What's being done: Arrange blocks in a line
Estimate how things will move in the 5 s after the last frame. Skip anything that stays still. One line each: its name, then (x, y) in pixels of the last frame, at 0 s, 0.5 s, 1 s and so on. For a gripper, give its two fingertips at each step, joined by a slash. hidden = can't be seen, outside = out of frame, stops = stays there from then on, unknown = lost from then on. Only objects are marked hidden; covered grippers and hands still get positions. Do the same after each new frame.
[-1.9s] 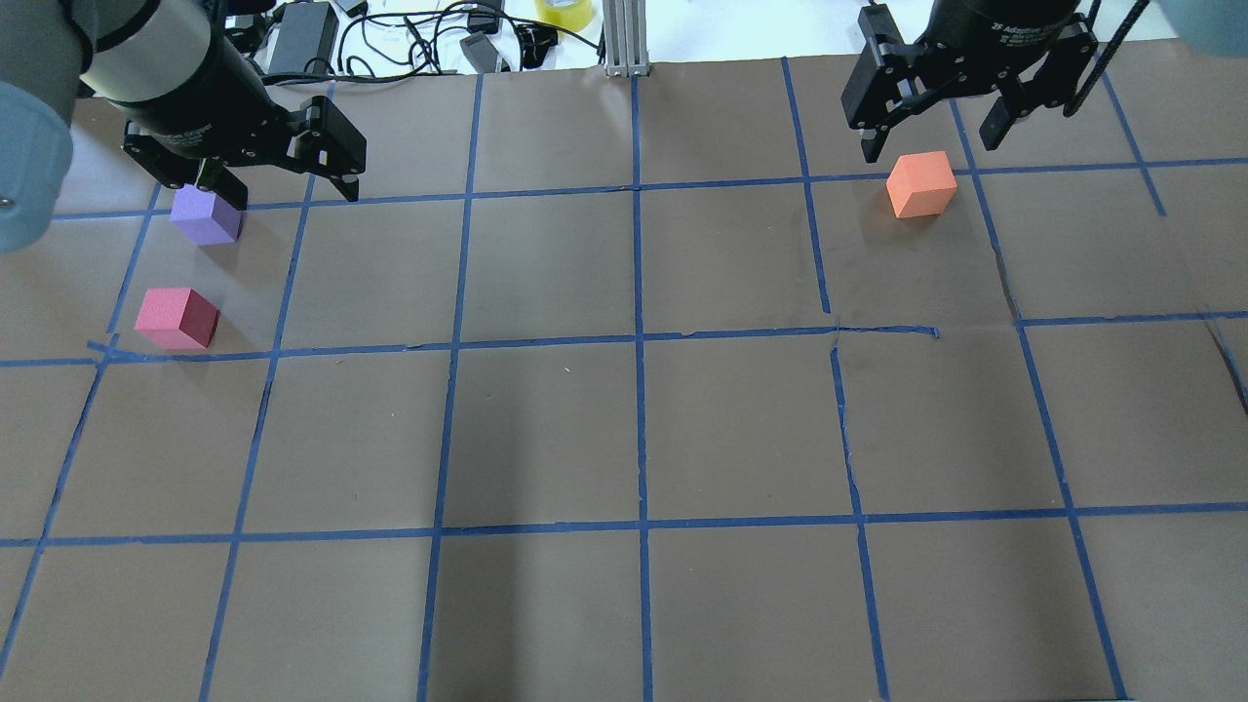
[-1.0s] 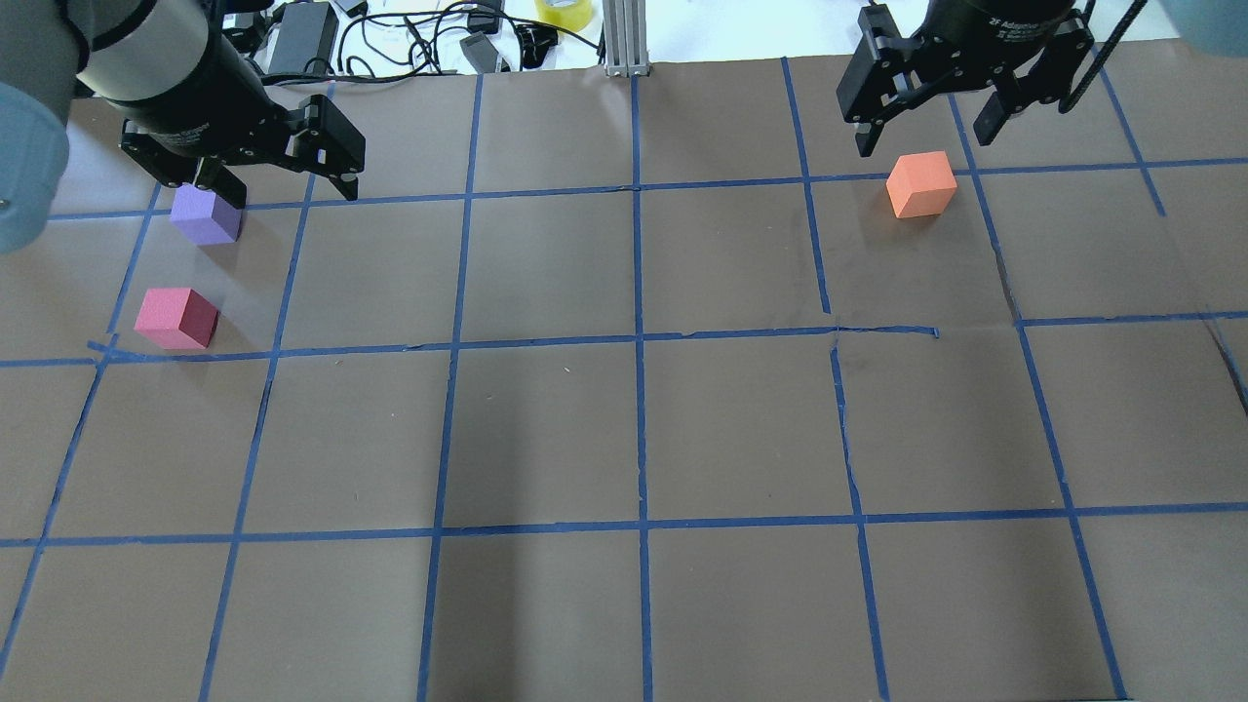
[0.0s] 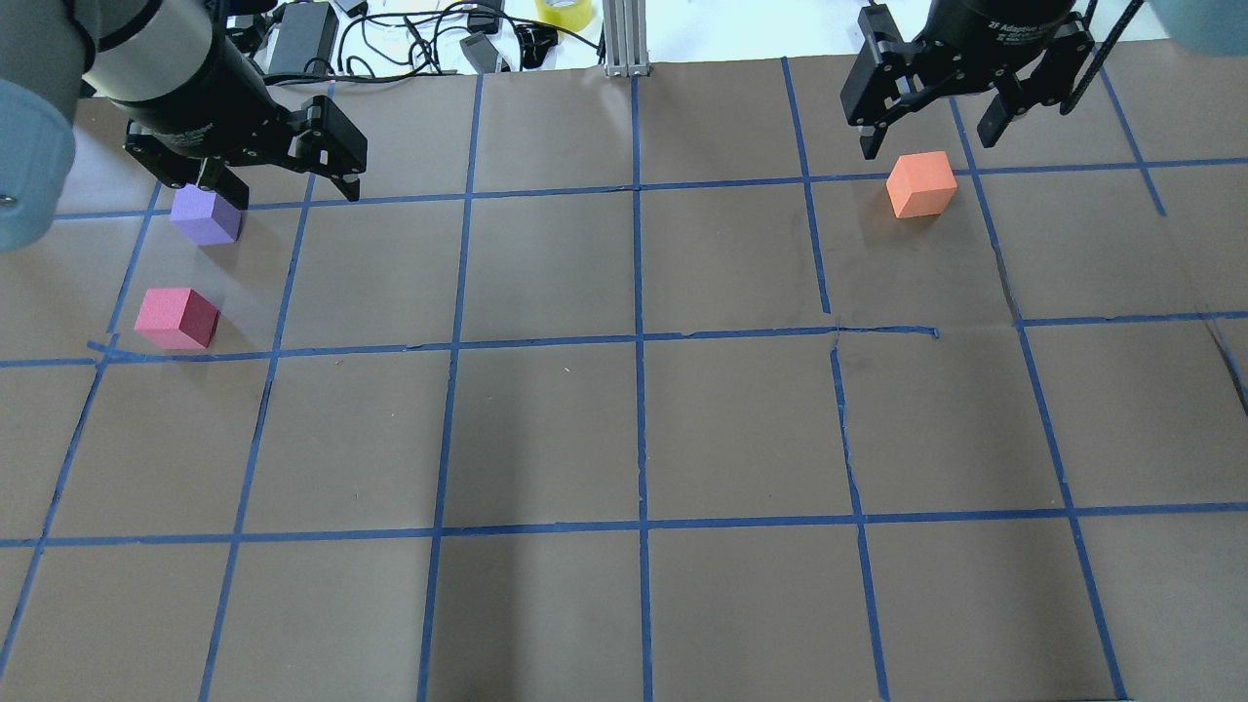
orange block: (920, 183) (920, 183) (920, 183) (920, 183) (920, 183) (920, 183) (920, 183) (913, 176) (902, 165) (812, 165) (708, 186)
robot's right gripper: (872, 150)/(980, 139) (881, 155)/(985, 146) (930, 151)/(1025, 147) (928, 139)/(1007, 124) (917, 152)/(985, 133) (904, 170)/(968, 155) (898, 182)/(960, 168) (897, 190)/(953, 177) (898, 170)/(939, 162) (794, 160)/(837, 160) (689, 180)/(732, 184)

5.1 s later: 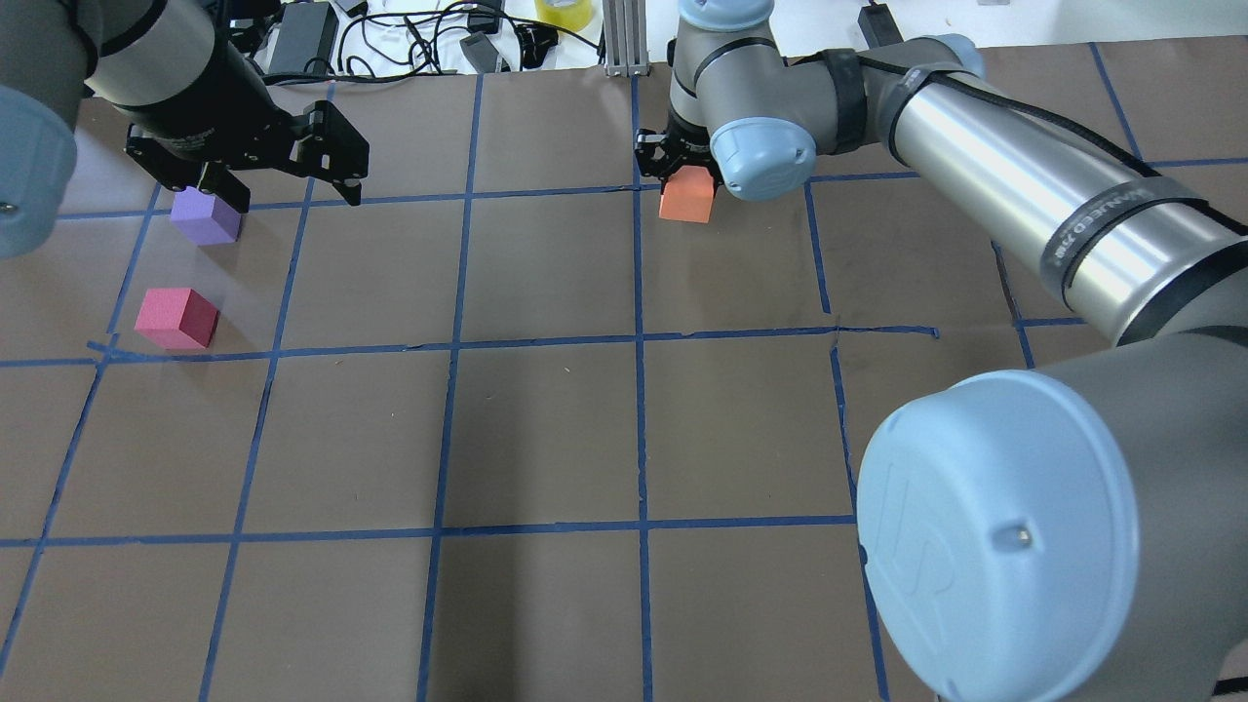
orange block: (686, 191) (631, 212) (608, 227) stops
robot's left gripper: (252, 204)/(354, 196) (251, 209)/(352, 201) (249, 207)/(350, 199) (252, 209)/(352, 200) (249, 199)/(350, 191) (262, 169)/(358, 160) (359, 163)/(440, 151) (472, 188)/(540, 170) (535, 187)/(598, 168) (575, 208)/(636, 187) (572, 221)/(632, 209)
robot's right gripper: (672, 186)/(714, 190) (603, 210)/(644, 215) (594, 222)/(634, 227) (582, 219)/(645, 229) (613, 171)/(684, 181) (746, 112)/(833, 112) (868, 96)/(969, 93) (851, 147)/(954, 143) (841, 164)/(945, 159) (848, 159)/(954, 153) (851, 158)/(958, 151)

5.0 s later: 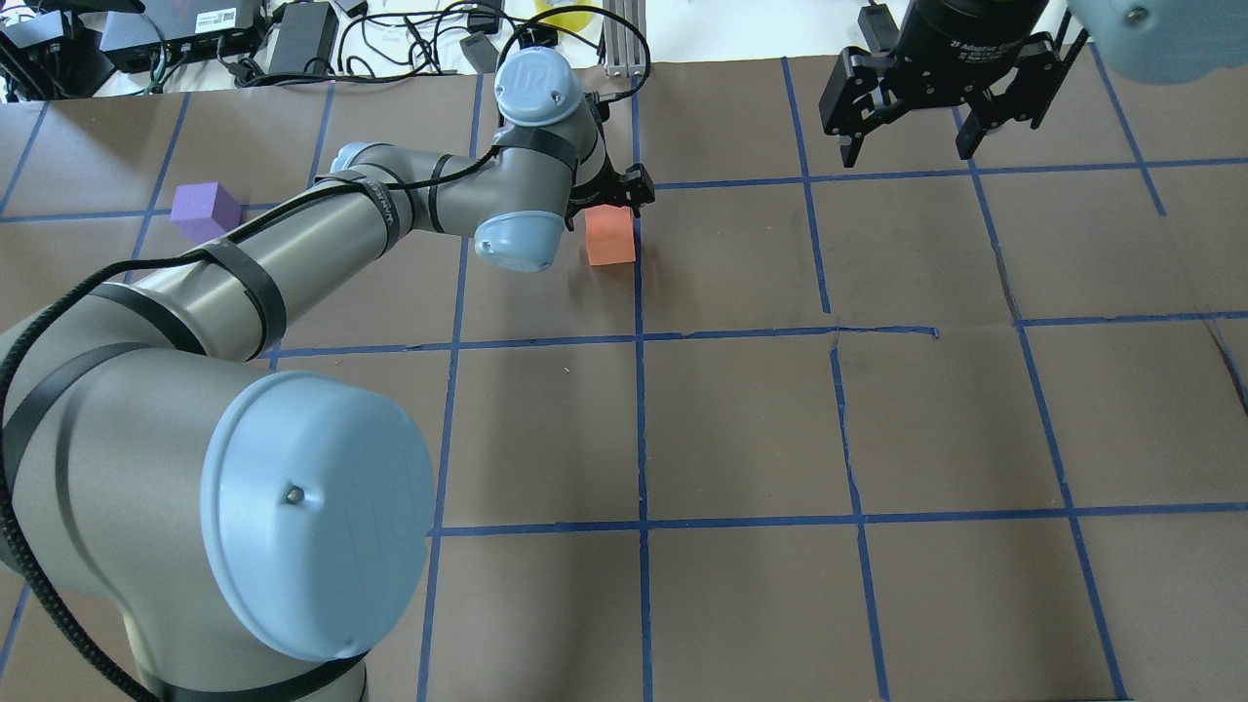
orange block: (608, 232) (593, 236) (583, 227) (443, 205) (302, 182) (242, 198) (195, 219) (170, 235) (179, 245) (179, 255) (180, 266)
robot's left gripper: (575, 221)/(635, 207) (569, 224)/(613, 220) (569, 212)/(604, 207) (448, 177)/(484, 171) (297, 169)/(332, 165) (185, 195)/(220, 196) (176, 210)/(210, 213) (169, 223)/(202, 226) (181, 229)/(213, 232) (175, 238)/(207, 241) (180, 251)/(210, 253)
robot's right gripper: (851, 158)/(958, 151) (851, 158)/(958, 151) (851, 158)/(957, 151) (851, 157)/(957, 150) (850, 149)/(956, 142) (850, 149)/(956, 143) (849, 131)/(955, 125) (852, 124)/(958, 118) (854, 125)/(960, 120) stops

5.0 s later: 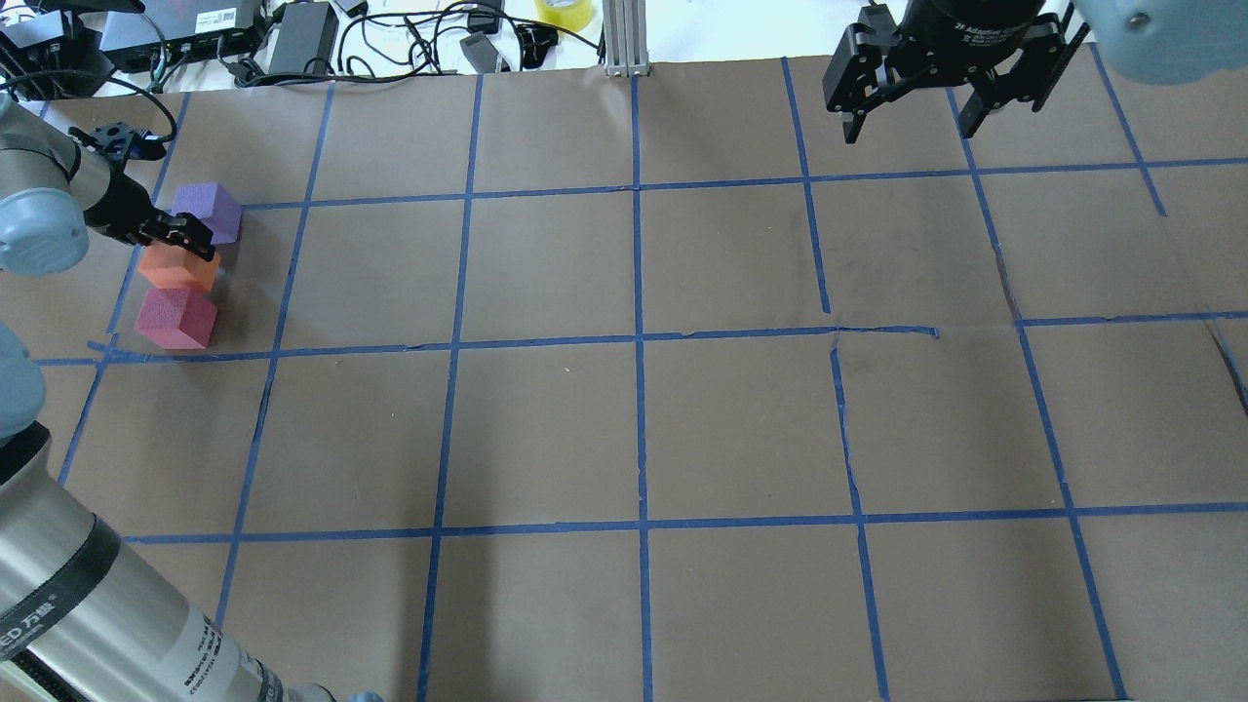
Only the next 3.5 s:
robot's left gripper: (179, 250)/(210, 252) (186, 259)/(217, 261) (188, 262)/(220, 265) (163, 249)/(219, 253) (143, 222)/(205, 228) (196, 161)/(276, 162) (326, 194)/(421, 188) (276, 195)/(381, 187)
robot's right gripper: (853, 134)/(960, 129) (852, 137)/(958, 132) (849, 141)/(954, 137) (849, 162)/(953, 158) (851, 164)/(956, 159) (854, 164)/(959, 158) (851, 170)/(958, 166) (842, 179)/(948, 178)

